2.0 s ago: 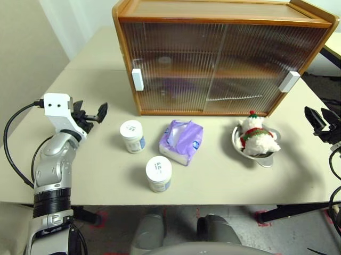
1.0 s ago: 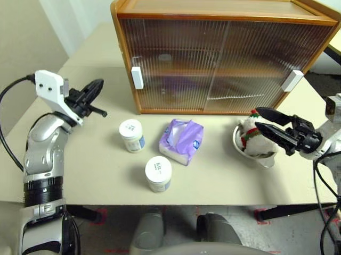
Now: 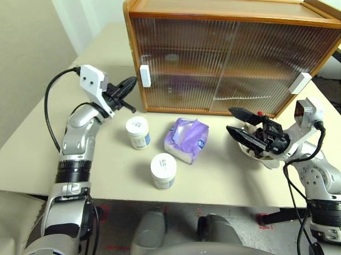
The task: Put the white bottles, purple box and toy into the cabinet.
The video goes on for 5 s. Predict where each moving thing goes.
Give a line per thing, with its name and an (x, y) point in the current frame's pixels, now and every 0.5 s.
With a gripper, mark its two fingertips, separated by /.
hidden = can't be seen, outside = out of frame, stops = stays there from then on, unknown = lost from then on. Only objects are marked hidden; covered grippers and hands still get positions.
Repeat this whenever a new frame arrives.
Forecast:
ribbed glass sliding door: (183, 63) (194, 64) (207, 64) (226, 65) (245, 64) (239, 63) (242, 63) (250, 64) (248, 63) (250, 63) (252, 64)
white bottle: (138, 133) (138, 133) (138, 133) (136, 134) (128, 137) (124, 140) (125, 137) (130, 134) (129, 135) (131, 134) (134, 131)
white bottle: (164, 171) (164, 171) (164, 171) (161, 172) (154, 174) (150, 175) (152, 173) (156, 172) stops
purple tissue pack: (186, 140) (186, 140) (186, 140) (183, 140) (176, 140) (172, 141) (174, 140) (179, 140) stops
left gripper: (135, 76)/(137, 78) (148, 76)/(150, 78) (161, 75)/(163, 78) (178, 75)/(180, 78) (196, 76)/(198, 78) (192, 55)/(194, 57) (111, 90)/(128, 107) (106, 125)/(122, 143) (117, 135)/(132, 152) (122, 136)/(139, 150) (126, 132)/(145, 144)
right gripper: (226, 126)/(229, 109) (225, 128)/(227, 110) (224, 129)/(226, 110) (228, 125)/(231, 108) (228, 122)/(236, 103) (223, 126)/(231, 106) (225, 124)/(230, 105) stops

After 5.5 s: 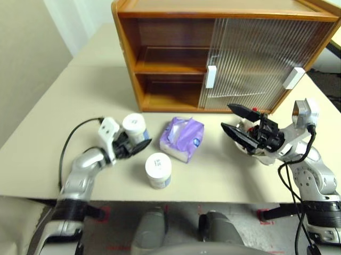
ribbed glass sliding door: (254, 64) (247, 63) (244, 62) (241, 62) (239, 61) (239, 61) (238, 61) (238, 61) (243, 61) (245, 61) (247, 61)
white bottle: (136, 129) (157, 102) (161, 94) (163, 89) (161, 89) (163, 89) (164, 89) (164, 89) (165, 88) (167, 87) (170, 86)
white bottle: (158, 170) (154, 175) (153, 175) (151, 175) (150, 175) (151, 174) (150, 175) (150, 175) (153, 173) (154, 172) (156, 169)
purple tissue pack: (182, 139) (176, 141) (175, 140) (174, 140) (172, 140) (172, 139) (172, 140) (172, 139) (174, 139) (176, 139) (178, 137)
left gripper: (131, 129)/(152, 139) (150, 105)/(170, 112) (153, 99)/(172, 103) (155, 96)/(172, 98) (153, 96)/(170, 98) (151, 95)/(174, 98) (150, 95)/(175, 99) (146, 95)/(171, 99) (155, 95)/(161, 97) (157, 88)/(160, 89) (160, 88)/(163, 89)
right gripper: (221, 123)/(228, 105) (218, 126)/(226, 107) (210, 126)/(221, 106) (207, 125)/(218, 106) (205, 125)/(217, 107) (204, 128)/(216, 110) (200, 126)/(210, 107) (196, 129)/(205, 108) stops

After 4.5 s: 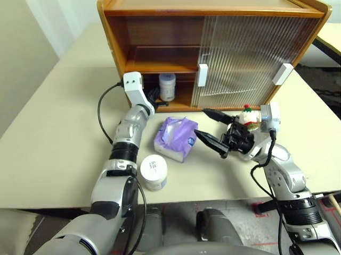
ribbed glass sliding door: (245, 61) (248, 61) (251, 61) (250, 61) (249, 60) (248, 60) (247, 59) (246, 59) (239, 59) stops
white bottle: (167, 87) (170, 86) (173, 85) (175, 84) (177, 83) (177, 81) (176, 81) (175, 81) (170, 81) stops
white bottle: (154, 172) (156, 169) (159, 166) (159, 167) (158, 168) (158, 169) (157, 169) (158, 169) (157, 167) (156, 167) (152, 169)
left gripper: (157, 88)/(160, 89) (160, 88)/(163, 89) (165, 90)/(168, 91) (168, 86)/(171, 87) (171, 83)/(174, 83) (174, 81)/(177, 82) (170, 81)/(172, 81) (164, 84)/(167, 85) (166, 83)/(169, 84) (175, 86)/(178, 88) (144, 101)/(153, 109)
right gripper: (194, 130)/(202, 110) (194, 131)/(203, 110) (194, 131)/(203, 111) (194, 131)/(202, 111) (193, 131)/(201, 111) (192, 131)/(200, 110) (192, 131)/(201, 111) (195, 132)/(203, 111) (197, 133)/(206, 112) (197, 133)/(206, 111) (204, 130)/(212, 110)

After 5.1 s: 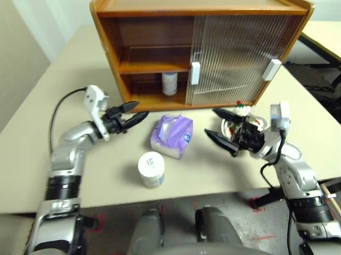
ribbed glass sliding door: (237, 59) (249, 60) (248, 61) (245, 61) (244, 61) (247, 61) (247, 61) (249, 61) (247, 60) (244, 59) (243, 60)
white bottle: (169, 82) (180, 81) (180, 82) (177, 82) (176, 82) (178, 82) (178, 82) (180, 82) (178, 81) (176, 81) (175, 81)
white bottle: (152, 169) (158, 166) (158, 166) (152, 161) (136, 132) (154, 103) (155, 92) (157, 88) stops
purple tissue pack: (172, 136) (180, 135) (179, 135) (178, 136) (176, 136) (178, 136) (179, 136) (180, 136) (179, 135) (176, 135) (176, 135)
left gripper: (140, 103)/(149, 112) (140, 151)/(142, 179) (151, 158)/(153, 186) (156, 156)/(161, 179) (138, 132)/(150, 147) (148, 106)/(165, 114) (148, 97)/(166, 100) (150, 93)/(167, 96) (151, 92)/(168, 95) (148, 92)/(167, 95) (146, 95)/(169, 98)
right gripper: (205, 130)/(213, 109) (210, 126)/(218, 108) (211, 126)/(220, 109) (212, 125)/(221, 109) (211, 121)/(220, 104) (210, 121)/(219, 104) (209, 121)/(218, 104) (208, 123)/(218, 105) (210, 126)/(219, 108) stops

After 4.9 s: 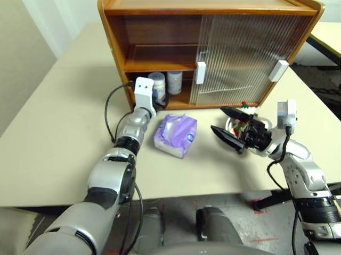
purple tissue pack: (175, 135) (177, 135) (176, 136) (171, 105) (159, 45) (162, 53) (161, 53) (164, 53) (165, 46) (162, 47) (163, 47)
left gripper: (145, 92)/(169, 94) (148, 107)/(169, 116) (164, 133)/(172, 141) (155, 110)/(163, 108) (145, 59)/(152, 52) (148, 43)/(159, 31) (133, 36)/(152, 37) (161, 72)/(164, 73) (162, 55)/(164, 56) (164, 61)/(166, 62) (141, 87)/(157, 104)
right gripper: (210, 126)/(220, 108) (212, 124)/(221, 106) (214, 123)/(223, 105) (213, 121)/(222, 104) (212, 120)/(222, 103) (212, 123)/(222, 106) (213, 122)/(222, 105) (209, 120)/(218, 102) (208, 119)/(217, 102) (208, 114)/(218, 97) (222, 86)/(224, 84)

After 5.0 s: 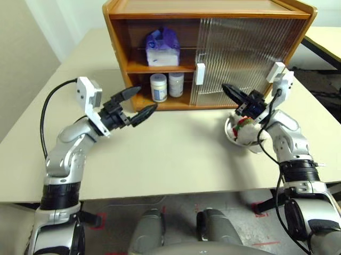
ribbed glass sliding door: (242, 62) (254, 63) (241, 62) (237, 62) (230, 61) (210, 62) (188, 63) (165, 63) (170, 63) (173, 63) (173, 63)
white bottle: (176, 83) (185, 83) (175, 85) (172, 85) (169, 85) (168, 85) (166, 86) (177, 85) (181, 85) (183, 84) (184, 84)
white bottle: (159, 88) (168, 87) (158, 89) (155, 89) (153, 89) (152, 90) (150, 90) (160, 89) (163, 88) (166, 88) (166, 88)
purple tissue pack: (163, 47) (175, 47) (162, 49) (159, 48) (156, 48) (155, 49) (152, 50) (165, 49) (170, 49) stops
left gripper: (141, 87)/(157, 104) (182, 80)/(191, 92) (211, 80)/(214, 83) (210, 75)/(212, 77) (200, 73)/(202, 75) (180, 73)/(182, 75) (158, 73)/(160, 75) (139, 74)/(141, 76) (152, 82)/(162, 90) (148, 103)/(161, 119) (150, 113)/(161, 133)
right gripper: (222, 86)/(224, 84) (235, 103)/(237, 101) (251, 116)/(260, 102) (248, 117)/(259, 103) (239, 120)/(248, 105) (234, 117)/(243, 103) (232, 115)/(240, 100) (229, 115)/(237, 100) (237, 109)/(241, 99) (263, 87)/(265, 84) (283, 74)/(285, 72)

